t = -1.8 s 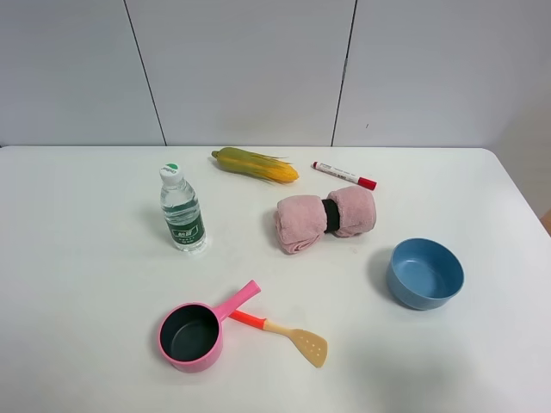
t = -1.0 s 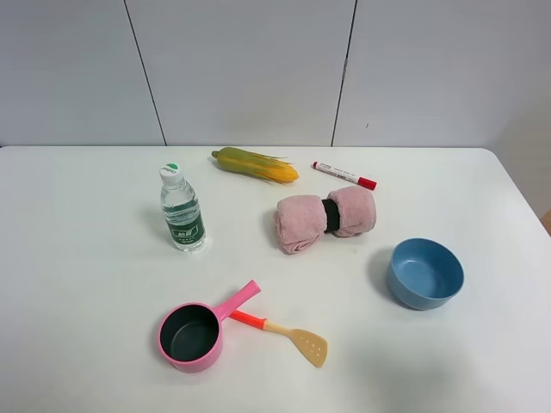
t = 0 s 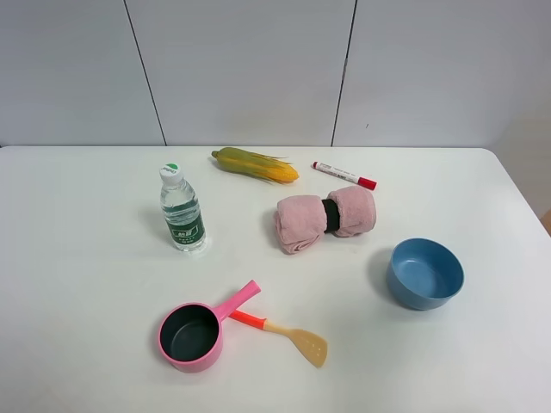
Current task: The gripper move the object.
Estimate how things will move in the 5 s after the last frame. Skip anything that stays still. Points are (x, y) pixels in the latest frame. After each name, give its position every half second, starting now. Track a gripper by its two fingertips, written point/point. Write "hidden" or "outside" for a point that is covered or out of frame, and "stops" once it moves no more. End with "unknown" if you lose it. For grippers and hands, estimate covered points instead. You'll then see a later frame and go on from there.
black robot gripper: outside outside (360, 96)/(375, 86) (364, 116)/(380, 106) (342, 150)/(356, 142) (334, 165)/(349, 158) (333, 176)/(347, 168) (331, 186)/(346, 176) (329, 188)/(346, 176) (330, 185)/(344, 176) (331, 183)/(340, 176)

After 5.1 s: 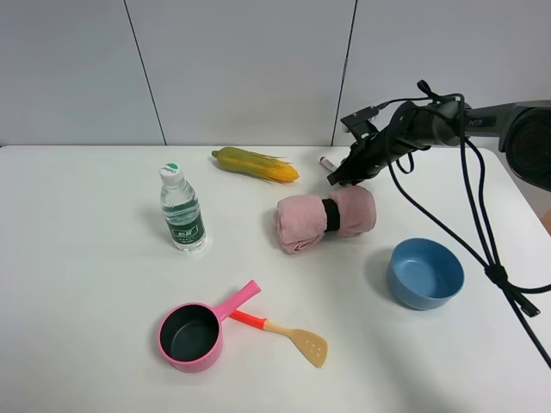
white marker with red cap: (343, 177) (360, 153) (354, 135) (356, 171) (358, 267) (337, 286) (323, 281) (320, 281) (323, 280) (327, 276) (327, 276)
black robot gripper: (331, 182)/(339, 176) (346, 153)/(353, 148) (344, 139)/(351, 132) (350, 180)/(353, 169) (359, 292)/(352, 269) (338, 333)/(331, 292) (318, 328)/(318, 287) (312, 326)/(315, 287) (312, 324)/(311, 291) (313, 319)/(305, 291) (338, 297)/(326, 277)

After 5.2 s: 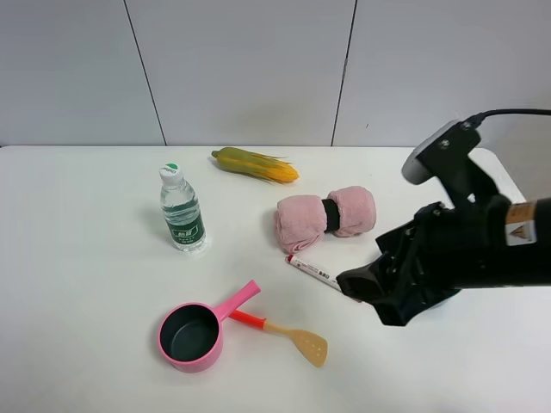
black robot gripper: (349, 293)/(339, 279) (409, 197)/(401, 182) (426, 177)/(418, 160) (466, 175)/(459, 158) (512, 172)/(506, 155) outside outside outside outside outside outside

